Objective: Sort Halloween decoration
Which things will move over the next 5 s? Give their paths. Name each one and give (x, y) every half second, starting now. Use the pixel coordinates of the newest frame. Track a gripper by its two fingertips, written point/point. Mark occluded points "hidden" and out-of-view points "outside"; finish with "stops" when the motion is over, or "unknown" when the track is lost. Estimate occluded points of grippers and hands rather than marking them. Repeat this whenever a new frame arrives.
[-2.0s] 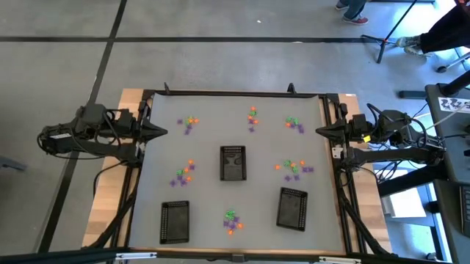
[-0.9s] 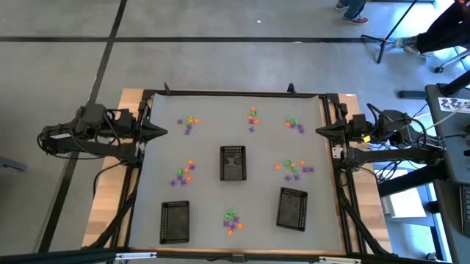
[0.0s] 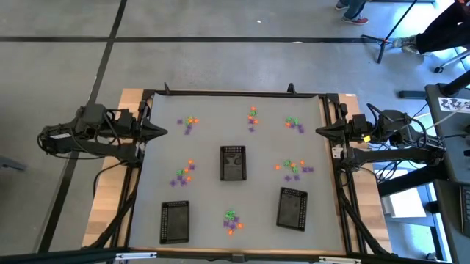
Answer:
robot's right gripper: (315, 131)/(315, 131) (315, 131)/(315, 131) (315, 131)/(315, 131) (315, 131)/(315, 131) (315, 131)/(315, 131) (319, 122)/(319, 121) (295, 118)/(295, 117) (297, 137)/(297, 137) (291, 156)/(293, 149) (290, 162)/(291, 154) (286, 168)/(286, 160)

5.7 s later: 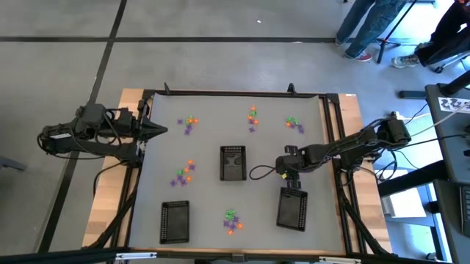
green toy spider: hidden hidden (286, 191) (287, 204) hidden (297, 208) stops
robot's left gripper: (167, 130)/(167, 130) (168, 130)/(168, 130) (166, 129)/(166, 129) (167, 125)/(167, 125) (189, 125)/(189, 125) (189, 121)/(192, 127) (182, 111)/(187, 117) (188, 116)/(192, 121) stops
robot's right gripper: (284, 174)/(284, 168) (283, 166)/(283, 164) (289, 196)/(288, 195) (291, 205)/(290, 199) (286, 203)/(285, 194) (268, 180)/(268, 171) (253, 160)/(254, 150) (251, 158)/(253, 149) (251, 158)/(253, 149) (252, 165)/(254, 156) (253, 167)/(254, 159)

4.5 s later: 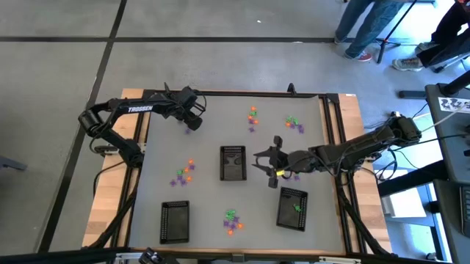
robot's left gripper: (189, 115)/(192, 118) (188, 118)/(190, 121) (189, 118)/(191, 120) (189, 120)/(191, 122) (191, 119)/(194, 121) (192, 121)/(192, 121) (191, 120)/(191, 120) (213, 137)/(213, 137) (225, 160)/(225, 160) (229, 159)/(229, 159) (230, 164)/(230, 164)
robot's right gripper: (252, 165)/(254, 156) (253, 167)/(254, 159) (253, 166)/(255, 157) (253, 165)/(255, 157) (252, 165)/(254, 156) (252, 165)/(254, 156) (252, 165)/(254, 156) (251, 162)/(253, 153) (251, 162)/(253, 153) (248, 154)/(250, 146) (247, 153)/(250, 145)

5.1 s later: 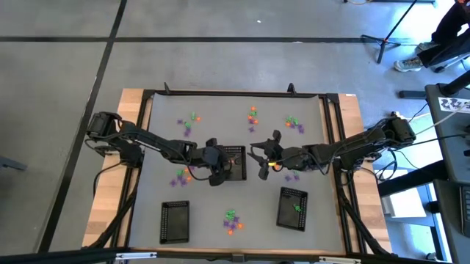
robot's left gripper: (230, 163)/(230, 163) (229, 153)/(230, 160) (202, 134)/(205, 140) (194, 150)/(196, 156) (187, 155)/(190, 161) (186, 146)/(189, 151) (188, 144)/(192, 149) (185, 148)/(189, 153) (190, 148)/(191, 150) (208, 146)/(208, 146) (224, 159)/(224, 159)

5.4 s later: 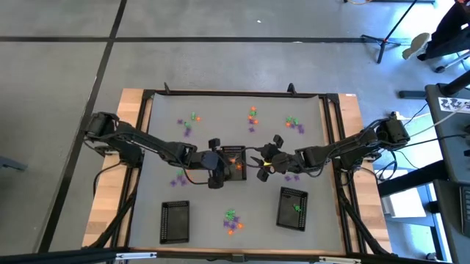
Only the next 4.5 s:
small orange pumpkin: (233, 160) (238, 173) stops
robot's left gripper: (232, 163)/(232, 164) (226, 160)/(226, 167) (194, 160)/(196, 165) (192, 164)/(194, 169) (191, 161)/(191, 163) (197, 169)/(197, 169) (177, 205)/(177, 205) (168, 203)/(168, 203) (169, 201)/(169, 202) (175, 204)/(174, 209)
robot's right gripper: (250, 157)/(254, 149) (250, 153)/(253, 146) (247, 153)/(250, 145) (244, 149)/(248, 142) (244, 148)/(248, 140) (245, 148)/(248, 141) (242, 150)/(246, 143) stops

